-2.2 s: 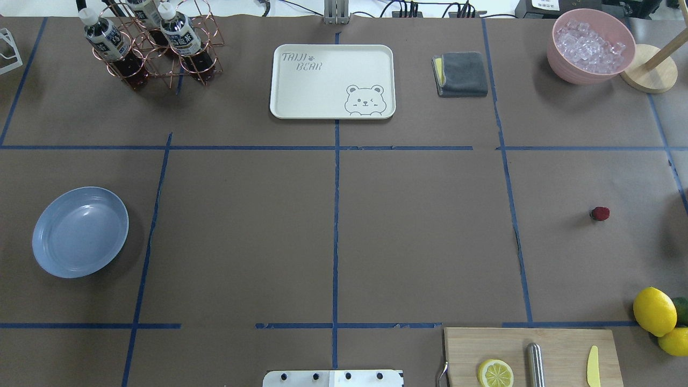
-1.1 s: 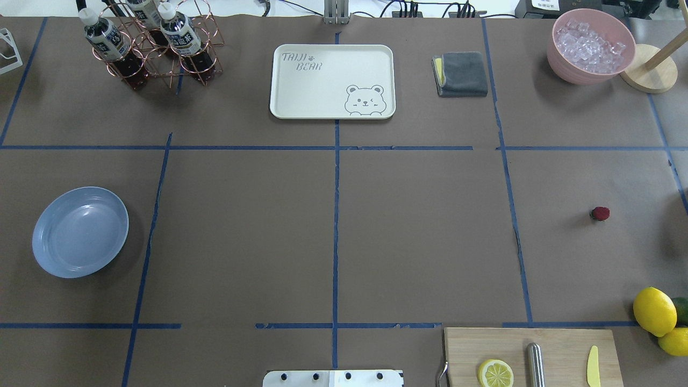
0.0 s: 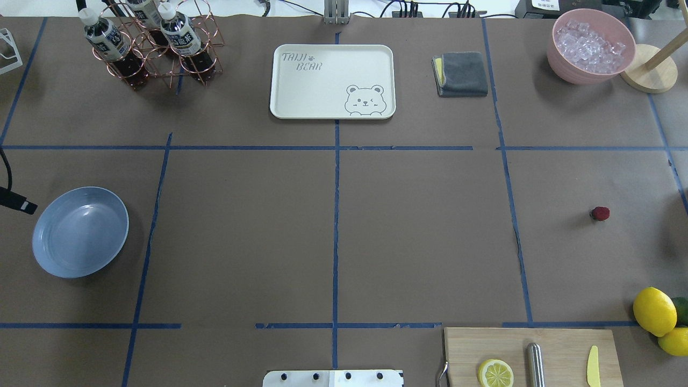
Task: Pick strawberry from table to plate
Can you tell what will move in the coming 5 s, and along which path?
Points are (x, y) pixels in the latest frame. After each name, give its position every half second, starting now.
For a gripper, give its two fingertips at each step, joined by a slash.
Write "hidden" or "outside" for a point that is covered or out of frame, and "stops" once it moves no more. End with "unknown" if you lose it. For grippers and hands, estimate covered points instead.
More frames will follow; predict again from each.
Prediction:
blue plate: (81, 232) (81, 232) (81, 232) (80, 232) (139, 204) (240, 195) (318, 211) (340, 221) stops
robot's left gripper: (4, 200)/(33, 210) (27, 213)/(55, 223) (33, 217)/(57, 225) (49, 222)/(53, 223) (86, 198)/(88, 198) (199, 194)/(201, 193) (288, 221)/(289, 220) (298, 230)/(300, 229) (297, 231)/(300, 230) (281, 218)/(309, 209) (260, 201)/(294, 190)
robot's right gripper: outside outside outside outside outside outside outside outside outside (682, 183)/outside (619, 206)/(651, 205)

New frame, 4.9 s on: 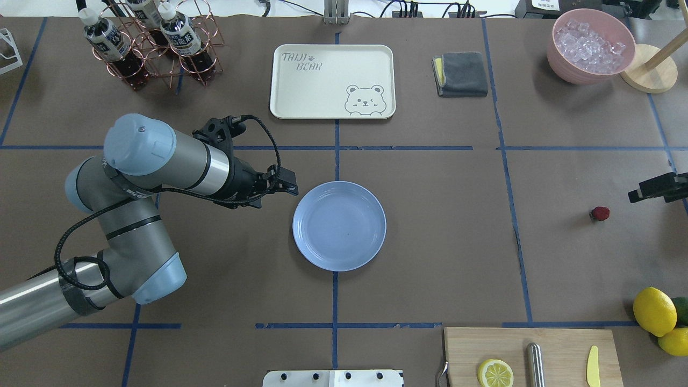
red strawberry: (600, 214) (600, 214) hidden (600, 214) (592, 210) (548, 200) (431, 211) (352, 224) (333, 225) (338, 226) hidden
robot's left gripper: (261, 202)/(295, 191) (259, 200)/(293, 189) (258, 201)/(292, 189) (259, 201)/(293, 189) (259, 201)/(293, 189) (259, 200)/(293, 189) (254, 195)/(288, 184) (213, 183)/(246, 177) (198, 184)/(232, 177) stops
robot's right gripper: (625, 202)/(657, 201) (597, 217)/(630, 217) (587, 216)/(618, 215) (586, 214)/(613, 214) (589, 213)/(602, 213) (545, 199)/(557, 200) (420, 210)/(432, 214) (331, 223)/(344, 228) (326, 224)/(339, 229) (331, 224)/(343, 229) (333, 225)/(346, 230)

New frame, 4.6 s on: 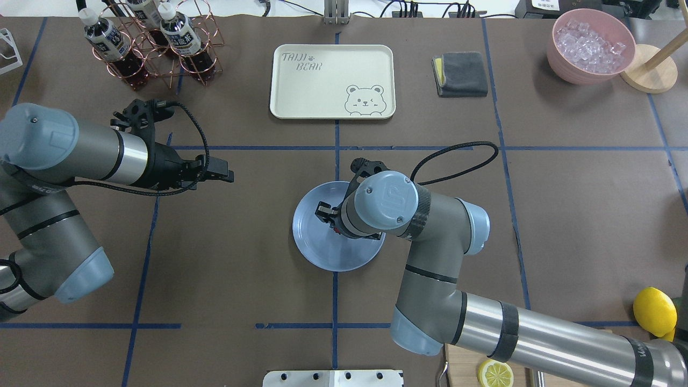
robot's left gripper: (198, 184)/(232, 178) (199, 184)/(232, 178) (198, 184)/(232, 178) (175, 182)/(209, 179) (62, 164)/(97, 174) outside outside outside outside outside outside
robot's right gripper: (332, 225)/(344, 230) (333, 225)/(346, 230) (326, 221)/(353, 232) (345, 202)/(385, 219) (481, 166)/(523, 176) (655, 147)/outside outside outside outside outside outside

